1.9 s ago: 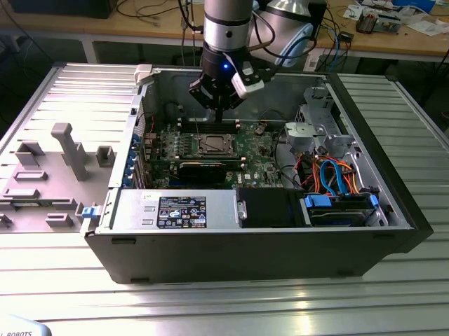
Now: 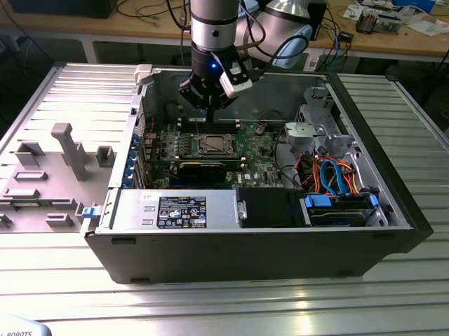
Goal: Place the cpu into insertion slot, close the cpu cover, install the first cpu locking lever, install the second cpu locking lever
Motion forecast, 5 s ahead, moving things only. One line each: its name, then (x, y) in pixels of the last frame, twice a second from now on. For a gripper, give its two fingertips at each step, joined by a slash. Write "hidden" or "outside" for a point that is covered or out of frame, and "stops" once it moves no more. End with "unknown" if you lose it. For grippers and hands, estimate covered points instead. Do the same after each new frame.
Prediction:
gripper: (210, 122)/(210, 122) (210, 122)/(210, 122) (209, 122)/(209, 122) (205, 121)/(205, 122) (197, 122)/(197, 122) (194, 123)/(194, 123) (191, 123)/(191, 123) stops

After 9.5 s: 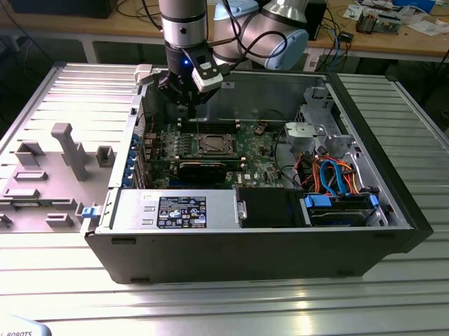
metal CPU locking lever: (197, 123) (204, 124) (210, 126) stops
gripper: (193, 117)/(192, 117) (193, 117)/(193, 117) (198, 117)/(197, 117) (199, 117)/(199, 117) (199, 117)/(199, 117) (199, 117)/(199, 117) (200, 119)/(200, 119) (203, 122)/(202, 122) stops

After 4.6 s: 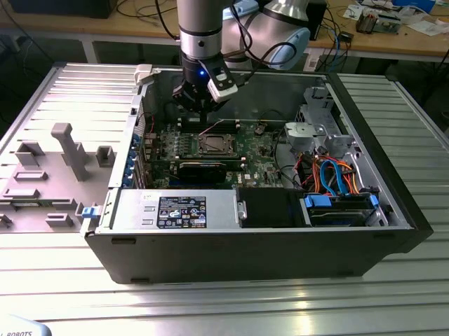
gripper: (204, 124)/(203, 124) (204, 124)/(204, 124) (204, 124)/(204, 124) (204, 124)/(204, 124) (205, 125)/(205, 125) (207, 124)/(206, 124) (209, 124)/(208, 124) (211, 124)/(210, 124) (212, 124)/(211, 124) (214, 125)/(214, 125) (216, 125)/(216, 125)

